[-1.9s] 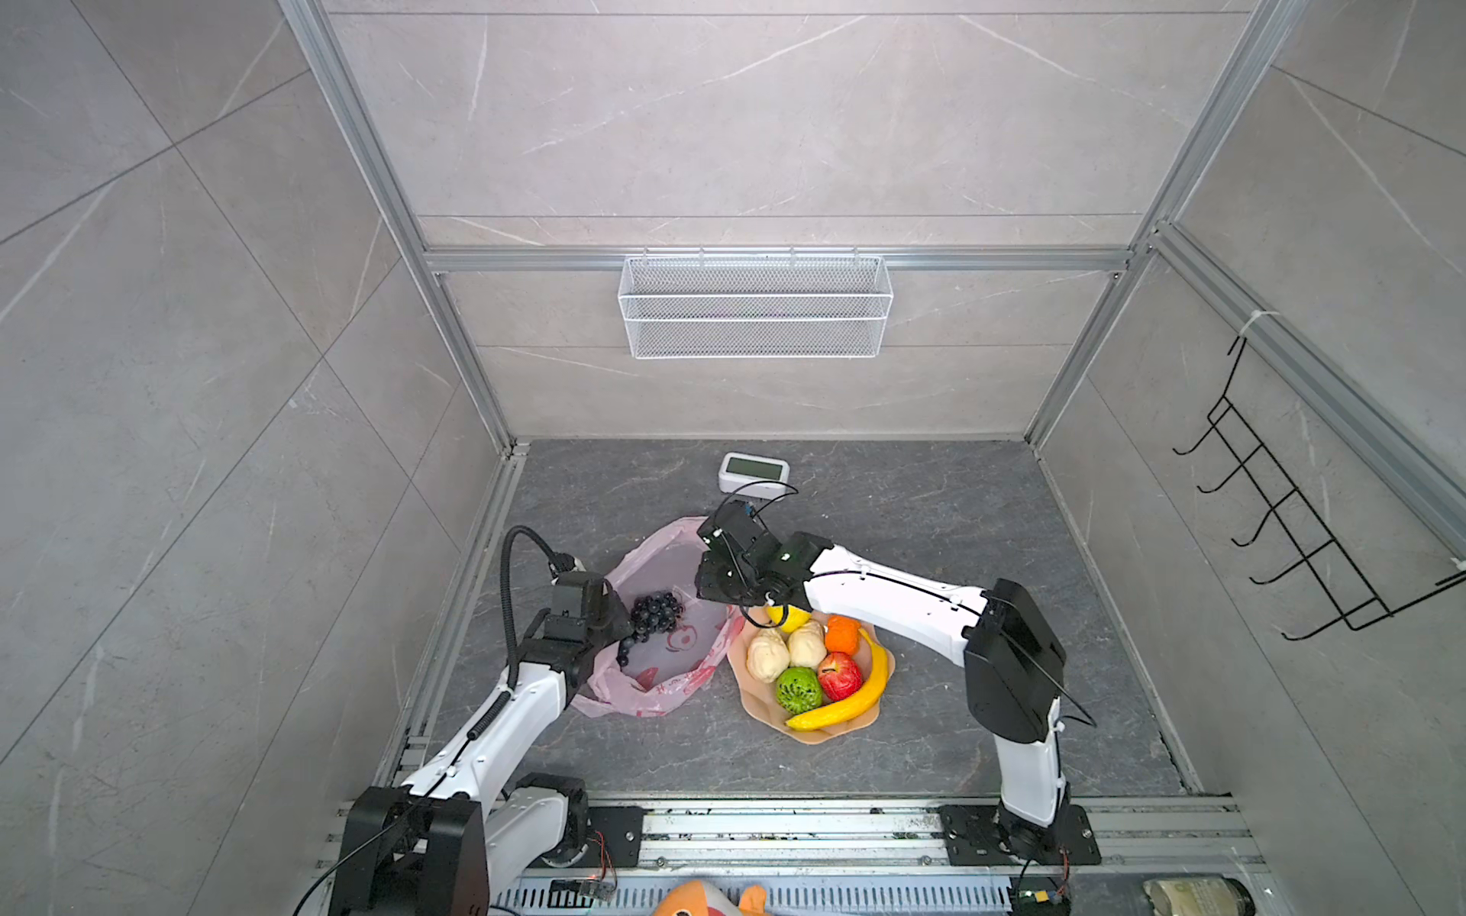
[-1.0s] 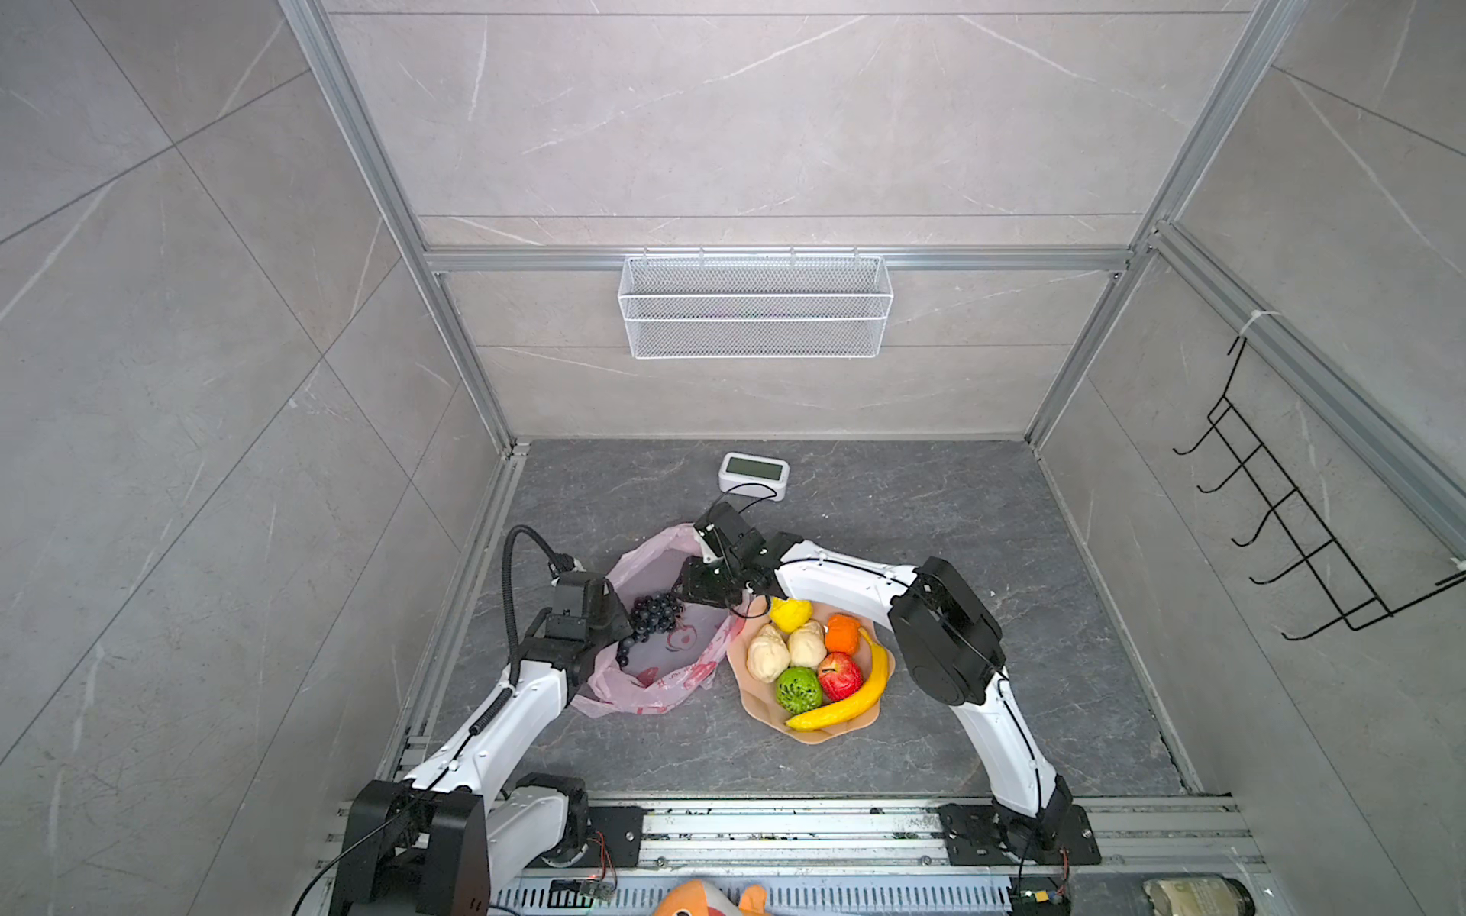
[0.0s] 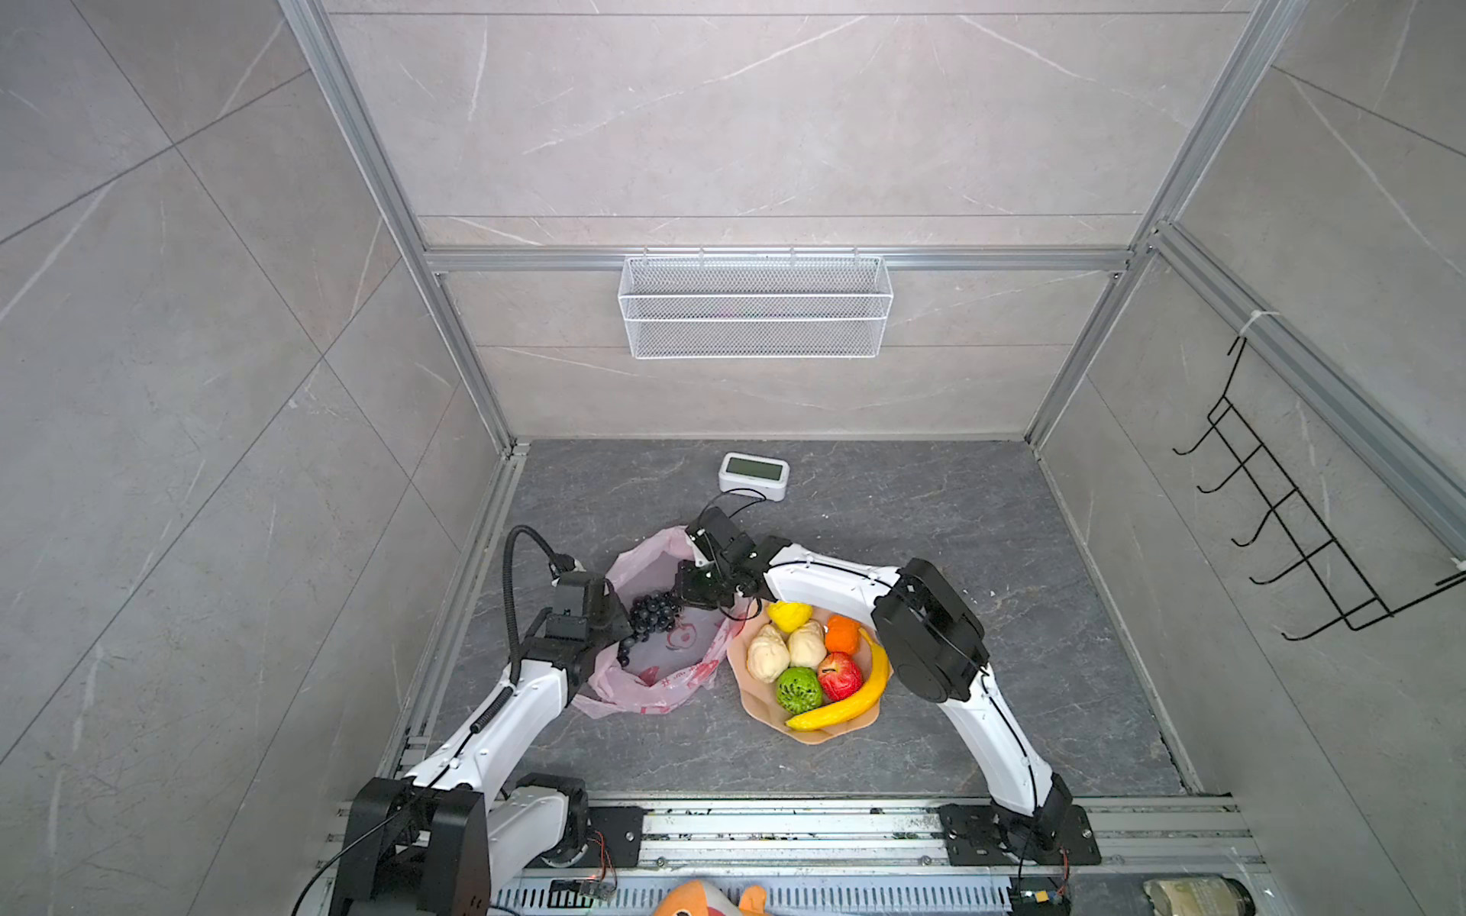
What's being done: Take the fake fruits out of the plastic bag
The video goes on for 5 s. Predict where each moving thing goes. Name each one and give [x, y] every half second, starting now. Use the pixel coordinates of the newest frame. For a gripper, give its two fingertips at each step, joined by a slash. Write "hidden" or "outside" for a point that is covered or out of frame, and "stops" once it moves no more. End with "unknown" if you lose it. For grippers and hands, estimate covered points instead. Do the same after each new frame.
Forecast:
dark grape bunch: [650, 621] [650, 620] [650, 618] [662, 622] [688, 601] [715, 587] [744, 606] [772, 640] [772, 657] [768, 668] [764, 674]
right gripper: [673, 591]/[680, 605] [673, 591]/[680, 601] [673, 591]/[680, 598] [677, 585]/[684, 590] [688, 568]/[695, 573] [713, 552]/[721, 556] [744, 567]/[754, 572] [770, 604]/[779, 609] [770, 624]/[779, 629] [768, 640]/[777, 645] [765, 651]/[774, 656]

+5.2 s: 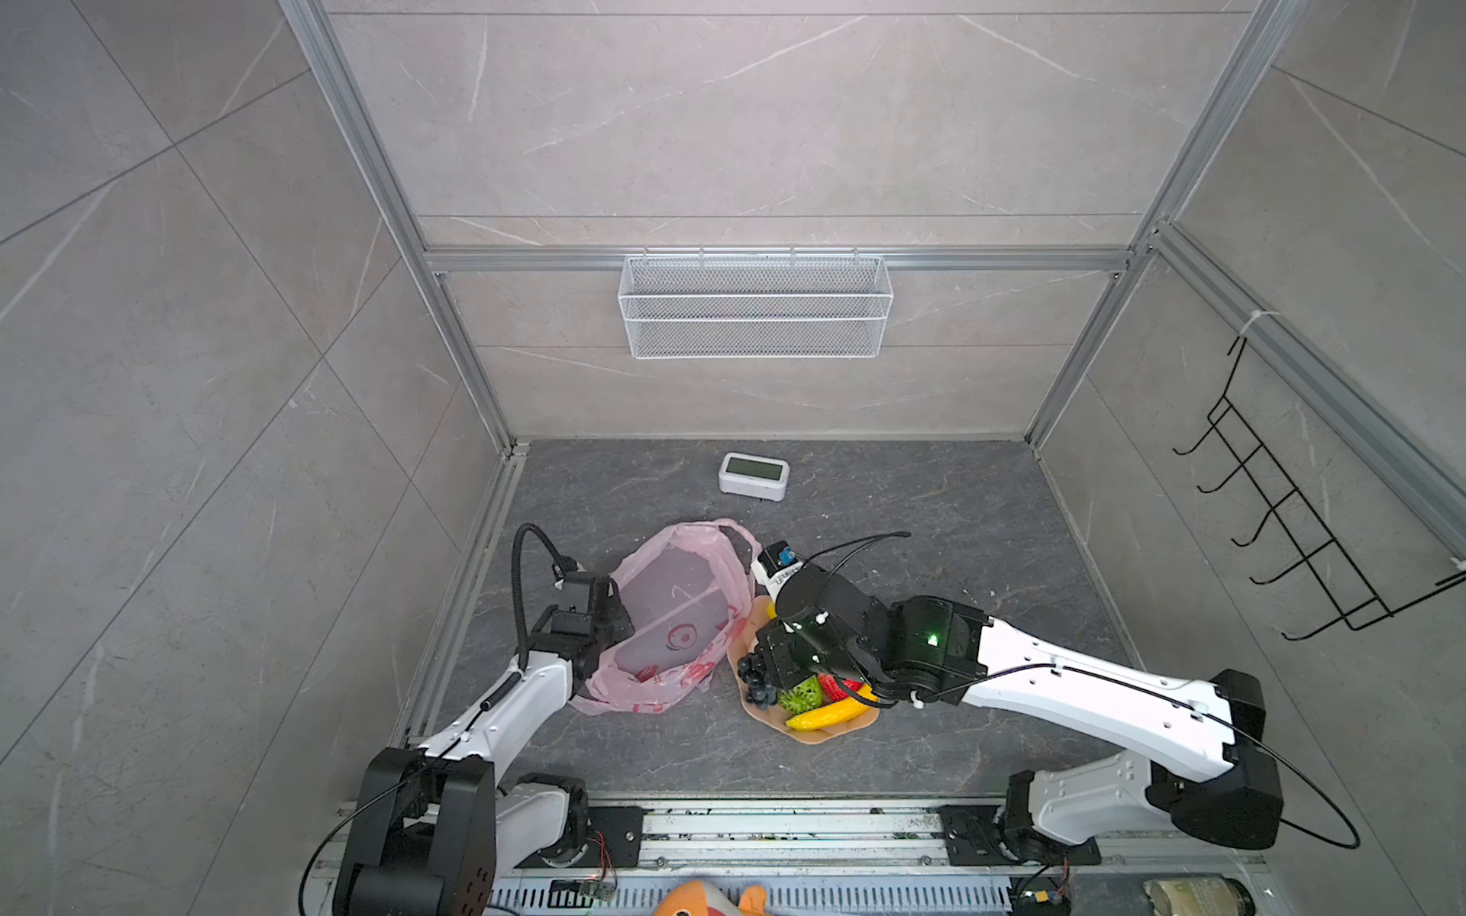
dark grape bunch: [763, 676] [779, 676] [788, 671] [790, 666] stops
pink plastic bag: [671, 616] [671, 616] [671, 616] [671, 616] [671, 616] [671, 616] [673, 612] [691, 577] [742, 488] [802, 456] [806, 451]
left gripper: [625, 616]/[632, 625] [625, 616]/[632, 625] [625, 616]/[632, 625] [625, 616]/[632, 625] [625, 616]/[632, 625] [625, 616]/[632, 625] [626, 607]/[633, 616] [643, 547]/[650, 556] [710, 433]/[717, 442] [758, 408]/[765, 417] [748, 441]/[754, 465]
right gripper: [763, 655]/[772, 660] [779, 653]/[788, 657] [795, 639]/[804, 641] [802, 634]/[811, 637] [811, 641]/[820, 643] [823, 648]/[832, 647] [827, 642]/[840, 641] [845, 626]/[861, 634] [880, 630]/[893, 643] [896, 643]/[907, 662] [903, 640]/[903, 674]

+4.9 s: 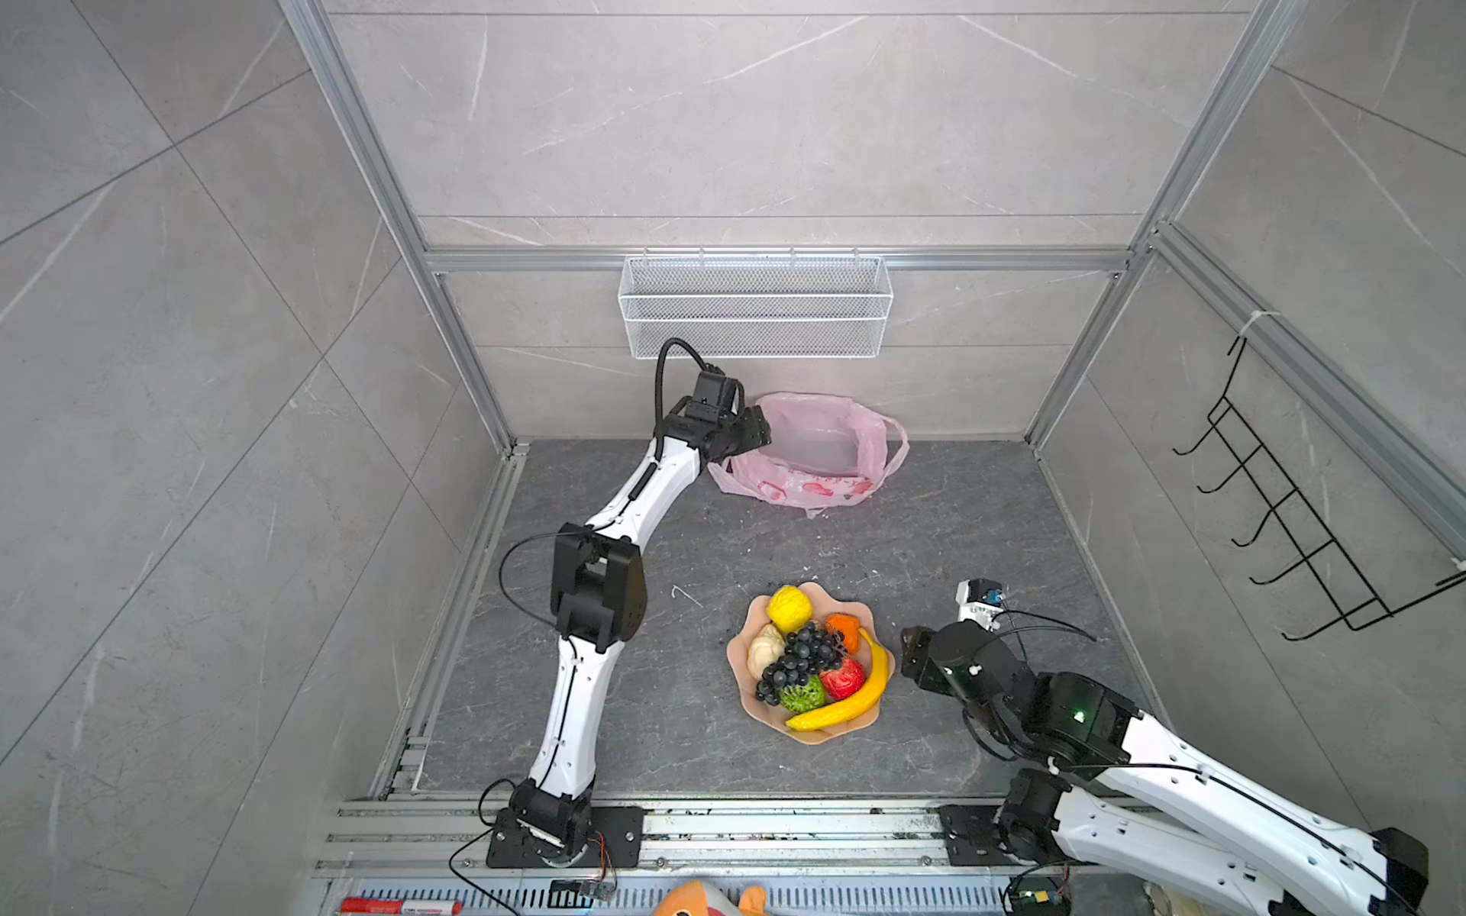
dark grape bunch: [799, 660] [799, 660] [799, 660] [798, 659] [793, 655] [781, 639] [769, 603] stops
peach scalloped fruit bowl: [809, 664] [809, 664] [809, 664] [808, 664] [804, 663] [793, 648] [776, 609] [772, 598] stops
left gripper: [761, 414]/[767, 437] [696, 545]/[703, 575] [703, 632]/[715, 662] [722, 642]/[726, 663] [730, 637]/[734, 650] [723, 624]/[725, 636] [709, 600]/[712, 612] [706, 591]/[710, 605] [699, 577]/[706, 607] [625, 556]/[653, 561] [531, 591]/[614, 582]
right gripper: [905, 637]/[905, 671] [896, 653]/[898, 687] [877, 666]/[886, 692] [859, 657]/[869, 686] [848, 651]/[859, 678] [833, 641]/[845, 666] [813, 620]/[824, 645] [811, 605]/[822, 632] [829, 600]/[841, 634] [909, 563]/[898, 607] [932, 563]/[1010, 575]

